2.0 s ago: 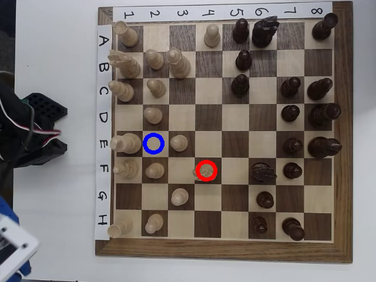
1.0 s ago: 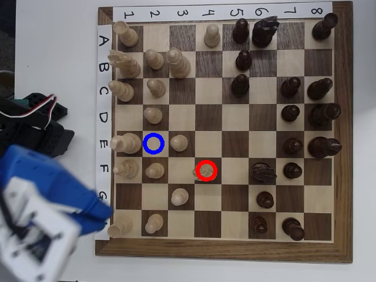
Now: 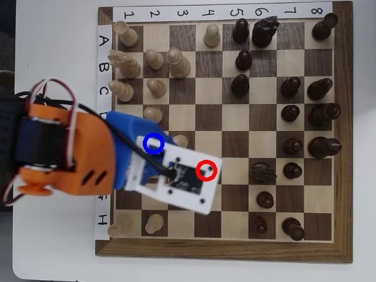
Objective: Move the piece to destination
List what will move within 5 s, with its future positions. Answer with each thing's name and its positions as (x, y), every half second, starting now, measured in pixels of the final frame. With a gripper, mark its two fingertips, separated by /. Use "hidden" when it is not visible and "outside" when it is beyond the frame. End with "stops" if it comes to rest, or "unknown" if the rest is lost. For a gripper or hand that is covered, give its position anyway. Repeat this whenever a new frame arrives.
gripper: (179, 150)/(179, 150) (197, 149)/(197, 150) (208, 150)/(204, 164) (212, 152)/(206, 171) (214, 154)/(207, 172) (220, 157)/(214, 175) (220, 166)/(213, 184) (214, 165)/(207, 182) (212, 161)/(205, 178) (217, 162)/(210, 180) (215, 162)/(211, 171)

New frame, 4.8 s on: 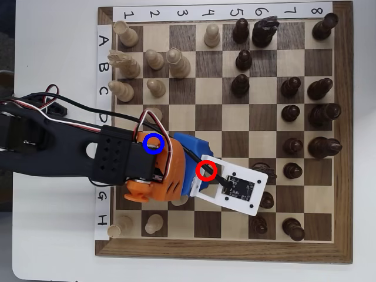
white wooden knight: (205, 172) (206, 172) (206, 172) (205, 177) (204, 182) (189, 185) (159, 163) (133, 141) (139, 139) (144, 137) (150, 137)
gripper: (215, 162)/(210, 175) (215, 162)/(211, 171) (215, 164)/(211, 173) (211, 171)/(207, 180) (210, 175)/(206, 184) (206, 178)/(201, 188) (175, 150)/(171, 162) (149, 128)/(147, 140) (144, 124)/(142, 135) (150, 126)/(147, 136) (157, 128)/(155, 138)

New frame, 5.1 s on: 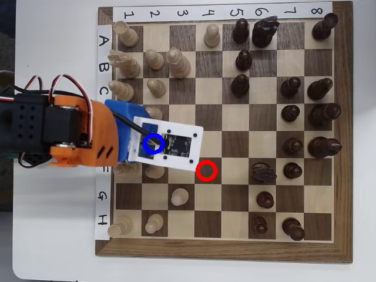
gripper: (160, 131)/(157, 141) (163, 138)/(160, 148) (159, 138)/(157, 148) (158, 138)/(155, 147) (157, 137)/(154, 147) (161, 137)/(158, 147) (161, 137)/(158, 147) (161, 134)/(156, 154) (159, 133)/(152, 161) (151, 132)/(144, 160) (157, 132)/(152, 161)

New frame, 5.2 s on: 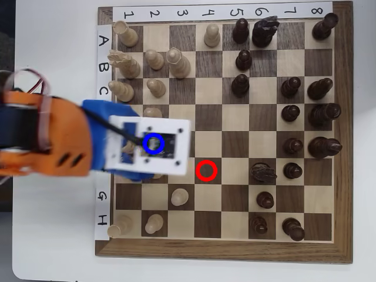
gripper: (161, 140)/(157, 167) (112, 191)/(108, 208) outside outside (20, 248)/(20, 248) (32, 232)/(32, 232) (34, 227)/(34, 227) (30, 226)/(30, 226) stops

